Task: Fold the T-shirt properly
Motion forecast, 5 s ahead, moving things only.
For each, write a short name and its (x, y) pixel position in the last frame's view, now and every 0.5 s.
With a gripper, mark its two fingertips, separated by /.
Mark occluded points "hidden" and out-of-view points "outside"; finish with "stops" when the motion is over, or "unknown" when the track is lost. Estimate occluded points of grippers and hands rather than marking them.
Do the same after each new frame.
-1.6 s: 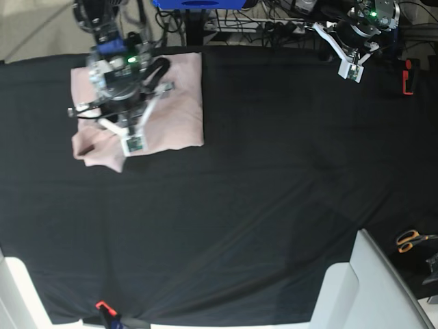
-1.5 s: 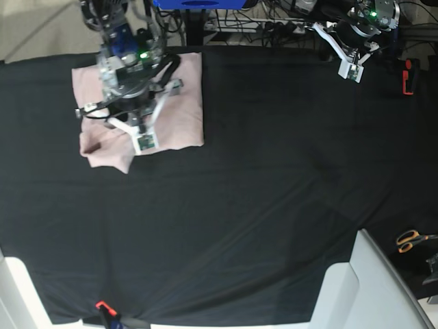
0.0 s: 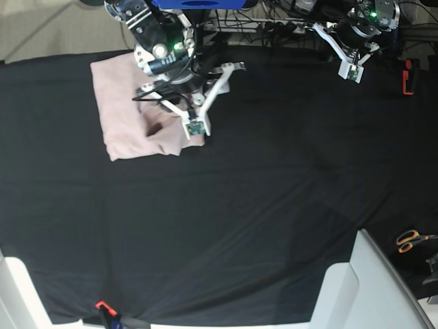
pink T-shirt: (151, 105) (157, 104) (163, 103) (168, 103) (168, 103) (168, 103) (167, 103) (164, 104) (160, 105) stops
robot's left gripper: (324, 59)/(324, 59) (324, 60)/(324, 60) (324, 59)/(324, 59) (305, 61)/(305, 61) (312, 86)/(300, 83) (256, 99)/(227, 84) (220, 100)/(194, 90) (202, 108)/(177, 99) (189, 107)/(164, 93) (186, 110)/(161, 93) (218, 117)/(186, 102)
robot's right gripper: (217, 100)/(194, 105) (227, 105)/(205, 116) (159, 124)/(158, 124) (126, 108)/(125, 108) (94, 116)/(93, 116) (82, 112)/(82, 112) (85, 108)/(84, 108) (85, 108)/(84, 108) (84, 110)/(84, 110) (83, 113)/(82, 113) (84, 116)/(83, 116)

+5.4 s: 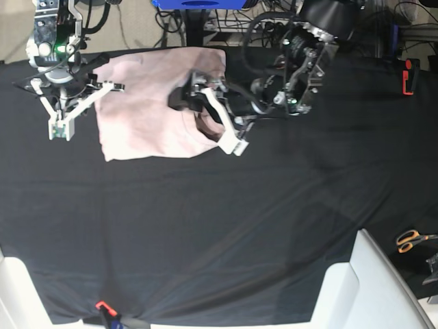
pink T-shirt: (159, 104) (158, 104) (162, 101) (188, 122) (201, 137) (195, 141) (174, 134) (169, 141) stops
robot's left gripper: (206, 112)/(173, 102) (185, 105)/(154, 91) (180, 96)/(175, 94) (206, 129)/(202, 126) (223, 157)/(221, 151) (203, 160)/(206, 154) (176, 151)/(179, 145) (169, 158)/(173, 153) (168, 159)/(171, 153) (172, 164)/(176, 157) (168, 193)/(183, 163)

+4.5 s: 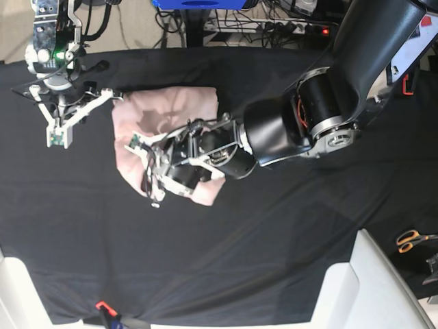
robot's left gripper: (172, 164)/(176, 157) (168, 193)/(183, 163) (166, 245)/(172, 217) (175, 146)/(175, 146) (187, 104)/(187, 104) (194, 97)/(194, 97) (222, 86)/(222, 86) (186, 102)/(186, 102) (211, 86)/(211, 86) (199, 116)/(199, 116) (209, 107)/(209, 107)
robot's right gripper: (82, 125)/(81, 125) (82, 125)/(82, 125) (84, 123)/(83, 123) (130, 116)/(129, 117) (154, 110)/(154, 110) (150, 117)/(149, 117) (149, 98)/(148, 98) (149, 113)/(148, 113) (144, 119)/(143, 119) (144, 119)/(143, 119) (134, 178)/(133, 178)

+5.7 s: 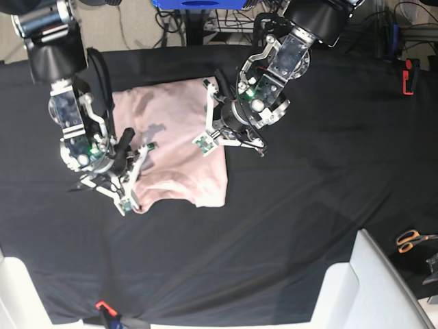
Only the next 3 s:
robot's left gripper: (216, 129)/(216, 129) (202, 159)/(202, 159) (209, 167)/(209, 167) (219, 135)/(219, 135) (261, 15)/(261, 15) outside (268, 12)/(268, 12)
robot's right gripper: (137, 182)/(137, 182) (147, 188)/(146, 188) (153, 189)/(153, 190) (98, 171)/(97, 171) (55, 65)/(54, 65) outside (110, 8)/(110, 8)

